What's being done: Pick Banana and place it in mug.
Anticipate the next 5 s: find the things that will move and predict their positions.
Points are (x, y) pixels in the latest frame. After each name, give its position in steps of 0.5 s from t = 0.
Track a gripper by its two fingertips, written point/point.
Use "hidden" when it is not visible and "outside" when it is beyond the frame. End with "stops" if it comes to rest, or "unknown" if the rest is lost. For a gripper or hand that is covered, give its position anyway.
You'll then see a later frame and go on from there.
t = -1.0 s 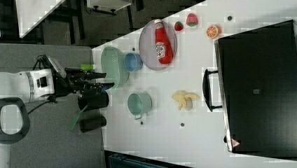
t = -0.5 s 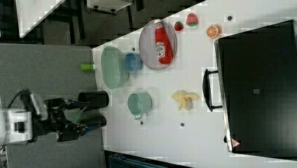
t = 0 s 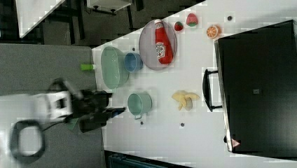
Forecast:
yellow peeled toy banana: (185, 99) (185, 99) (185, 99) (185, 99) (185, 99) (179, 99) (156, 98) (134, 104) (114, 111) (120, 109) (127, 107)
black robot gripper: (113, 94)/(126, 109) (141, 94)/(147, 103) (169, 93)/(167, 97) (185, 94)/(180, 94) (186, 96)/(182, 95) (183, 97)/(179, 96) (159, 95)/(156, 95) (139, 102)/(136, 101) (119, 109)/(116, 108) (125, 107)/(122, 107) (130, 106)/(128, 106)

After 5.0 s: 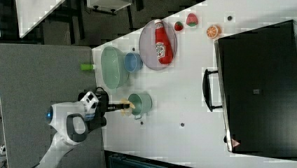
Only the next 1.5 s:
yellow peeled toy banana: (127, 107) (132, 107) (137, 106) (138, 104)
black robot gripper: (130, 106)/(127, 106) (134, 109)/(132, 108) (132, 111)/(132, 109) (110, 108)/(117, 103)

